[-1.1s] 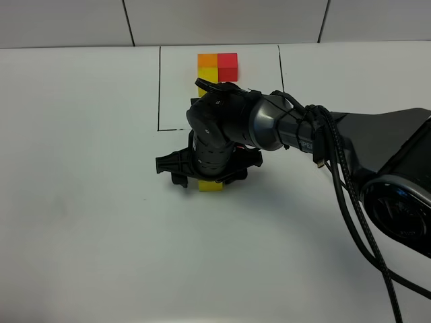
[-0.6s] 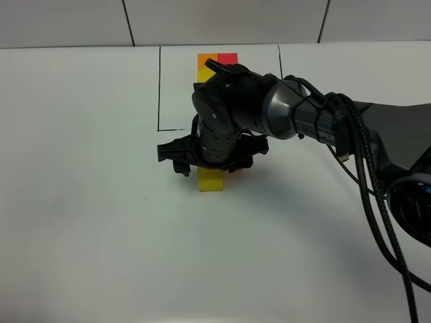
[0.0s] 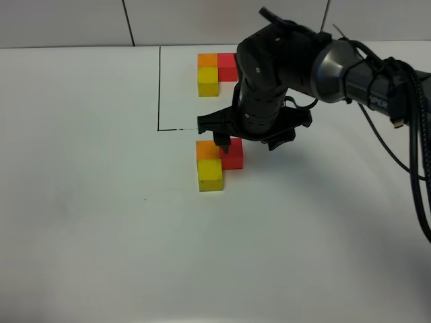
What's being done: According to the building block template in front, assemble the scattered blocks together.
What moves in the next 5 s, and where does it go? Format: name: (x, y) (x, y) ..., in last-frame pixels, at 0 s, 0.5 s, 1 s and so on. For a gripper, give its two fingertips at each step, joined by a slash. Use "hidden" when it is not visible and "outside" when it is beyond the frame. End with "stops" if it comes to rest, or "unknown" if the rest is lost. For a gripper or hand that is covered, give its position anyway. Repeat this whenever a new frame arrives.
black robot gripper: (226, 153)/(270, 150) (315, 117)/(361, 117) (369, 100)/(417, 102) outside outside outside outside outside outside outside outside

